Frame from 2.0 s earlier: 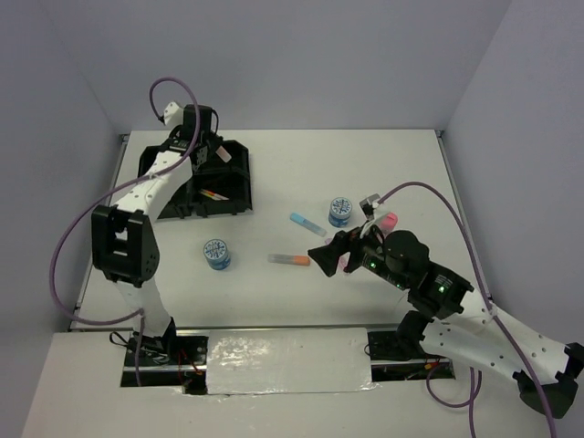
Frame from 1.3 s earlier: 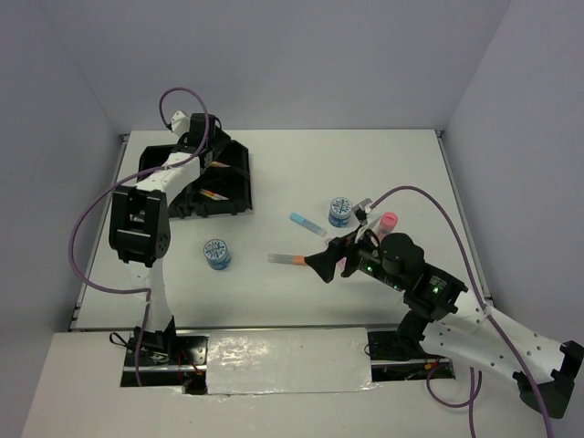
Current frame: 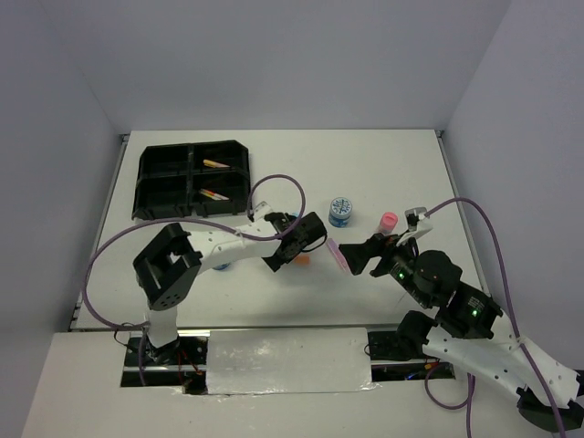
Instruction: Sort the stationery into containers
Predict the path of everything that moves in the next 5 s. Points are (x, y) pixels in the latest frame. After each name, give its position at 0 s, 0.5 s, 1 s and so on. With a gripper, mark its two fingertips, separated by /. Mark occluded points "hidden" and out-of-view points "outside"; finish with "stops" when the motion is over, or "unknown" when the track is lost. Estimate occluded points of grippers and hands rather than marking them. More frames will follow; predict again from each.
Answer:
orange highlighter: (289, 259) (289, 253) (274, 232) (221, 153) (218, 149) (221, 163) stops
blue highlighter: (308, 224) hidden (308, 224) (308, 224) (308, 224) (308, 224) (308, 224) (308, 224) (304, 224) (287, 226) (246, 179)
robot's left gripper: (276, 260)/(297, 242) (287, 258)/(293, 252) (270, 233)/(276, 228) (216, 152)/(220, 146) (214, 154)/(221, 142) (209, 161)/(224, 138) (268, 195)/(290, 173) (288, 217)/(308, 202) (292, 225)/(305, 216) (282, 226)/(289, 222) (223, 152)/(228, 145)
robot's right gripper: (339, 243)/(365, 239) (339, 244)/(365, 240) (340, 245)/(366, 240) (332, 248)/(358, 240) (324, 252)/(350, 242) (320, 254)/(346, 243) (346, 242)/(372, 237) (348, 246)/(373, 241) (349, 249)/(374, 243) (353, 250)/(377, 244) (345, 252)/(370, 245)

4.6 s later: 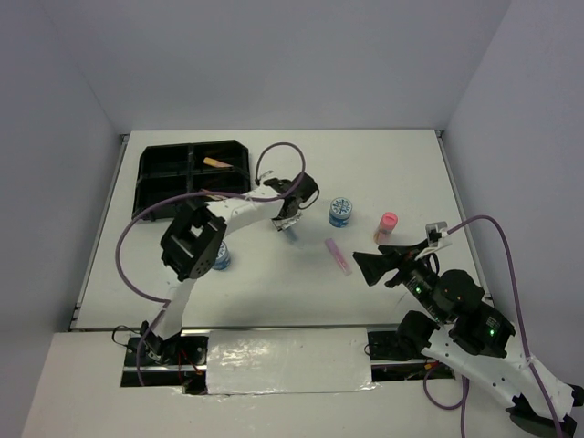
blue highlighter: (285, 226) (240, 172) (220, 155) hidden (218, 167) (218, 167) (218, 167) (218, 167) hidden (218, 167) (218, 167)
pink highlighter: (339, 256) (339, 256) (339, 256) (339, 256) (339, 256) hidden hidden (296, 257) (255, 196) (224, 152) (220, 157)
robot's left gripper: (280, 224)/(287, 220) (219, 150)/(224, 143) (204, 145)/(209, 138) (200, 153)/(214, 133) (278, 198)/(306, 182) (320, 263)/(351, 259) (318, 258)/(347, 252) (300, 254)/(309, 252) (249, 188)/(257, 181) (218, 148)/(222, 139) (211, 151)/(218, 136)
robot's right gripper: (353, 250)/(377, 244) (344, 252)/(369, 244) (329, 255)/(355, 245) (325, 255)/(351, 244) (357, 241)/(385, 242) (399, 239)/(426, 248) (396, 243)/(422, 250) (391, 243)/(417, 247) (377, 244)/(404, 245) (353, 248)/(381, 244) (340, 247)/(369, 241)

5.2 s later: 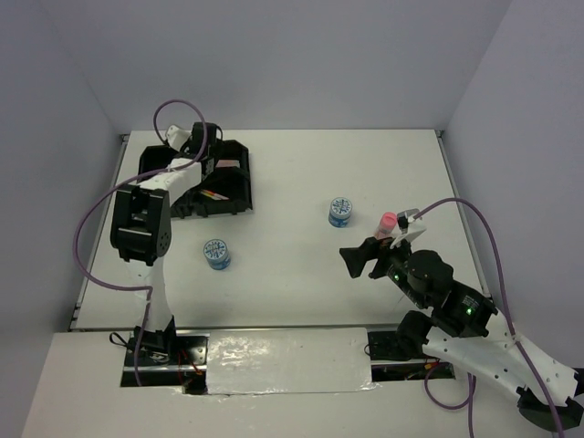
blue jar with patterned lid: (217, 254) (217, 254) (217, 254) (217, 254) (217, 254) (217, 254) (201, 213) (184, 166) (171, 149) (160, 148) (161, 158)
robot's left gripper: (208, 161)/(217, 143) (192, 156)/(217, 134) (196, 259)/(225, 248) (197, 262)/(228, 254) (199, 256)/(228, 247) (202, 254)/(226, 247) (196, 231)/(221, 223) (156, 163)/(176, 147) (154, 148)/(172, 133) (148, 157)/(165, 143) (147, 162)/(164, 148)
robot's right gripper: (340, 247)/(368, 241) (339, 246)/(367, 240) (332, 251)/(361, 246) (326, 256)/(354, 249) (323, 260)/(350, 252) (323, 260)/(350, 252) (322, 258)/(349, 250) (322, 260)/(349, 251) (318, 263)/(345, 253) (312, 264)/(338, 254) (311, 266)/(338, 255)

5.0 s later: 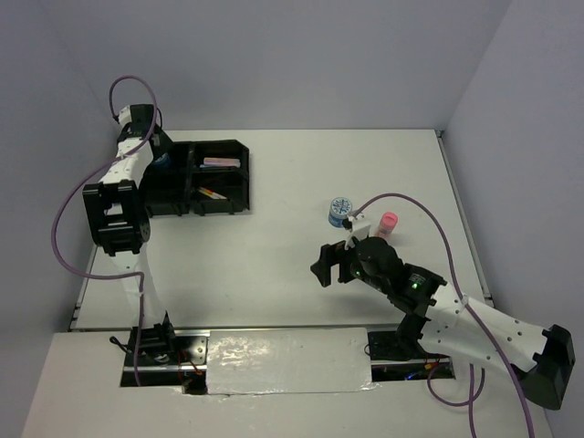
blue jar with patterned lid: (340, 212) (340, 212) (340, 212) (340, 212) (340, 212) (340, 212) (340, 212) (339, 213) (307, 177) (202, 125) (167, 132)
robot's left gripper: (147, 162)/(164, 147) (143, 162)/(164, 144) (149, 143)/(172, 124) (295, 145)/(323, 150) (332, 190)/(356, 204) (332, 193)/(354, 209) (335, 200)/(352, 212) (333, 200)/(351, 212) (295, 159)/(318, 167) (156, 113)/(179, 102) (154, 134)/(172, 121)
robot's right gripper: (311, 266)/(338, 255) (309, 266)/(336, 255) (317, 257)/(344, 249) (372, 235)/(400, 235) (381, 244)/(408, 244) (375, 246)/(403, 244) (372, 247)/(399, 244) (370, 247)/(397, 244) (370, 247)/(397, 244) (363, 248)/(391, 244) (357, 247)/(385, 242)

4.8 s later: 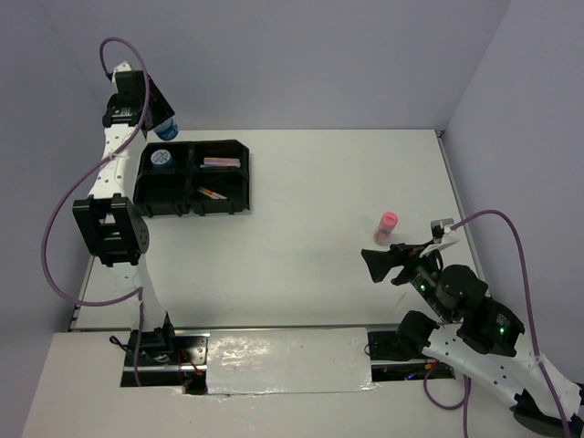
blue jar with patterned lid: (164, 127) (169, 138) (174, 147) (176, 150) (175, 153) (178, 158) stops
robot's left gripper: (148, 123)/(169, 110) (154, 137)/(172, 124) (158, 143)/(175, 130) (158, 147)/(174, 134) (158, 151)/(175, 138) (160, 155)/(183, 139) (205, 128)/(232, 117) (331, 196)/(357, 207) (372, 206)/(394, 223) (383, 211)/(403, 228) (385, 217)/(397, 227)
robot's right gripper: (361, 248)/(389, 243) (355, 247)/(383, 242) (351, 248)/(380, 242) (352, 248)/(381, 242) (352, 248)/(380, 242) (352, 249)/(380, 243) (356, 243)/(385, 241) (408, 236)/(432, 242) (410, 240)/(435, 245) (402, 244)/(427, 245) (400, 245)/(425, 246)

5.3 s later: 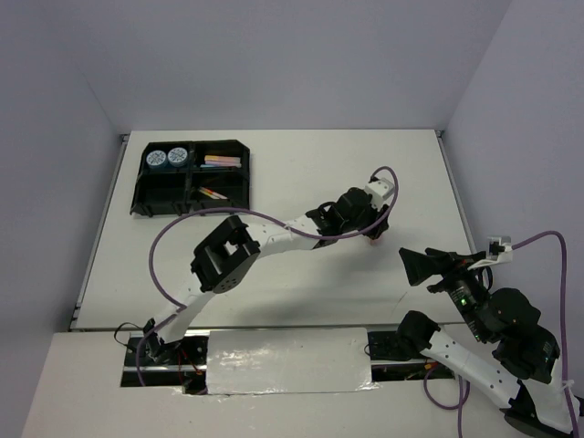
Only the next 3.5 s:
pink-capped bottle: (376, 227) (263, 188) (163, 183) (164, 187) stops
robot's left gripper: (374, 215)/(387, 225) (225, 142)/(244, 135) (143, 183)/(156, 170) (149, 182)/(162, 170) (149, 191)/(168, 171) (143, 182)/(165, 160) (128, 189)/(161, 170) (124, 241)/(159, 227)
robot's right gripper: (400, 245)/(425, 246) (387, 244)/(413, 242) (348, 246)/(375, 239) (342, 247)/(369, 240) (337, 248)/(364, 240) (337, 248)/(364, 240) (366, 224)/(398, 220) (408, 219)/(445, 216)

